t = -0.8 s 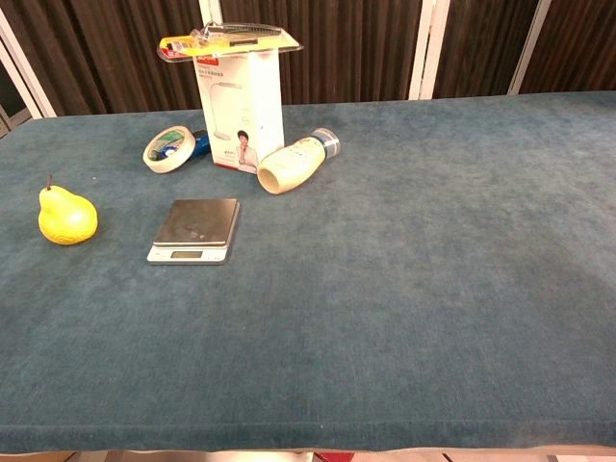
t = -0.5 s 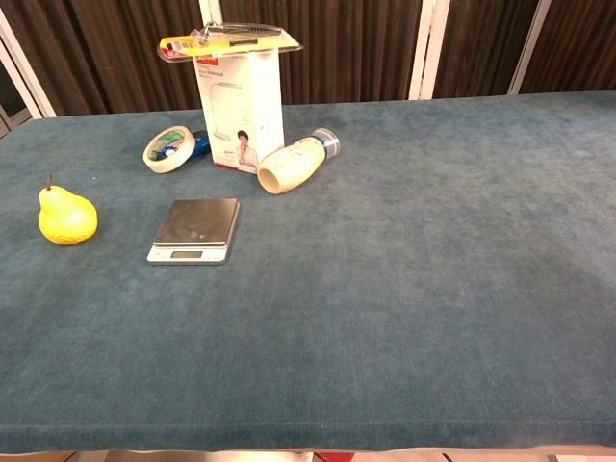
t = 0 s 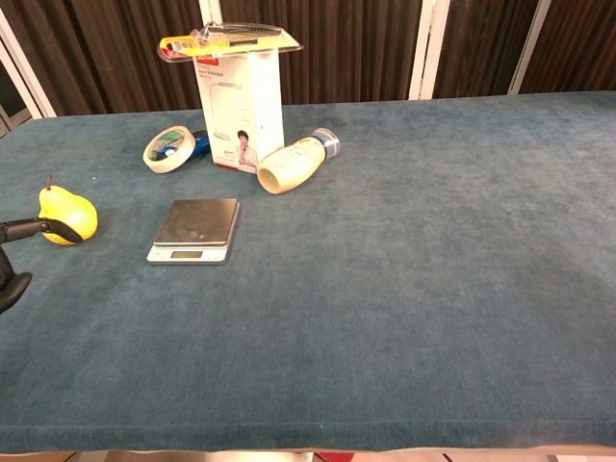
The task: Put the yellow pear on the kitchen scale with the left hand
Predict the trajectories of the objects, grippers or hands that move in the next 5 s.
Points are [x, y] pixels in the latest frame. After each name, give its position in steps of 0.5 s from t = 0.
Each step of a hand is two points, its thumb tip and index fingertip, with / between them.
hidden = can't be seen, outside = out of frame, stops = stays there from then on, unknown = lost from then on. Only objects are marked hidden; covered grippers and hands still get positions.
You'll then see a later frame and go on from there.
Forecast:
left robot hand: [30, 275]/[81, 241] [127, 283]/[162, 240] [129, 286]/[161, 246] [129, 289]/[160, 252] [126, 292]/[159, 254] [129, 292]/[161, 254] [129, 268]/[160, 217] [84, 221]/[104, 157] [55, 200]/[66, 132] [67, 217]/[76, 167] [76, 218]/[84, 191]

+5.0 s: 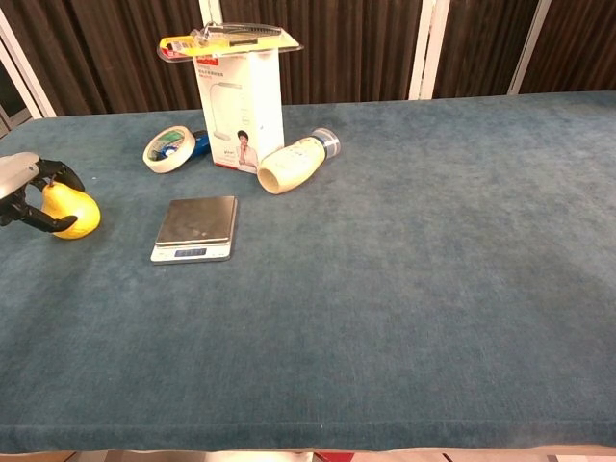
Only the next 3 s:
yellow pear: [70, 211] [132, 176] [167, 181] [176, 200] [183, 200] [188, 197] [189, 197]
left robot hand: [76, 218]/[84, 191] [137, 185]/[144, 153] [172, 191]/[180, 158] [181, 210]/[191, 170] [181, 215]/[191, 156] [156, 189]/[164, 113] outside

